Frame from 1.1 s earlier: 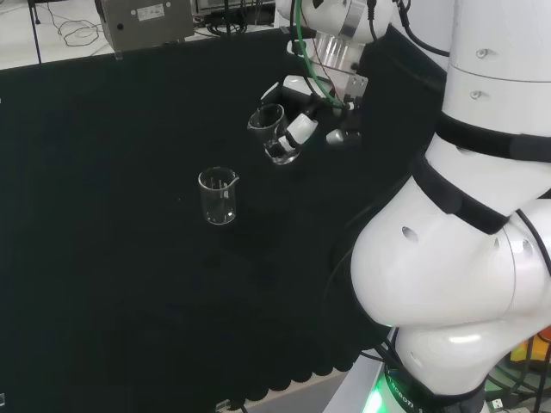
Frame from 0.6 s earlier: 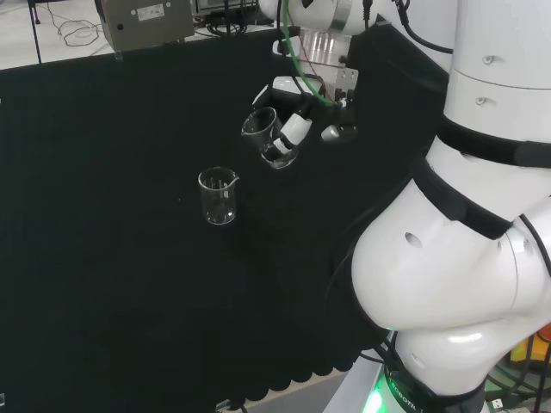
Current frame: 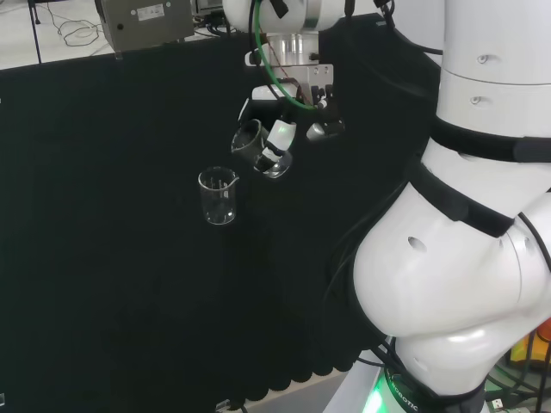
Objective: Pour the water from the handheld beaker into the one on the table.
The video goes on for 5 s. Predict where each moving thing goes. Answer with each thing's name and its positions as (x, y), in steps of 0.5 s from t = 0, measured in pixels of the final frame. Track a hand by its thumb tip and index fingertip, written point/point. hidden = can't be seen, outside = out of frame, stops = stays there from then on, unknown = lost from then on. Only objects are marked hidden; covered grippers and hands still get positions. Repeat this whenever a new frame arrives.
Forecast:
clear glass beaker: (262, 149) (262, 152) (263, 154) (263, 155) (259, 154) (256, 155) (254, 154) (251, 154) (248, 154) (245, 154) (243, 155)
white and black robot hand: (261, 166)/(242, 126) (262, 170)/(241, 131) (263, 172)/(241, 135) (263, 173)/(241, 136) (259, 172)/(237, 136) (255, 173)/(234, 137) (253, 173)/(233, 138) (251, 173)/(230, 139) (247, 172)/(228, 139) (245, 172)/(226, 140) (243, 173)/(224, 140)

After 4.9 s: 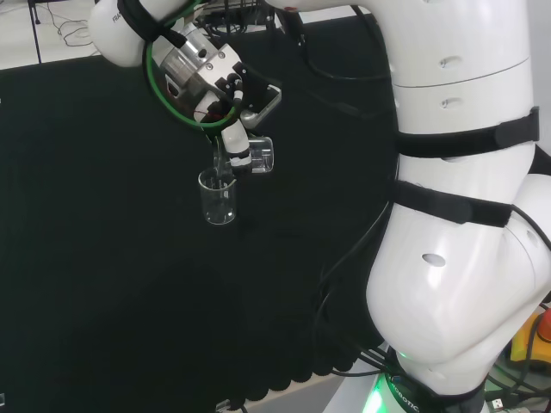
clear glass beaker: (244, 155) (241, 156) (241, 154) (240, 153) (242, 152) (242, 152) (243, 152) (243, 151) (241, 149) (239, 144) (244, 138)
white and black robot hand: (244, 173)/(225, 140) (241, 174)/(223, 141) (241, 173)/(222, 140) (239, 173)/(222, 140) (240, 173)/(223, 140) (241, 172)/(224, 140) (241, 172)/(224, 140) (241, 171)/(224, 139) (239, 169)/(222, 137) (237, 165)/(220, 131) (243, 158)/(222, 122)

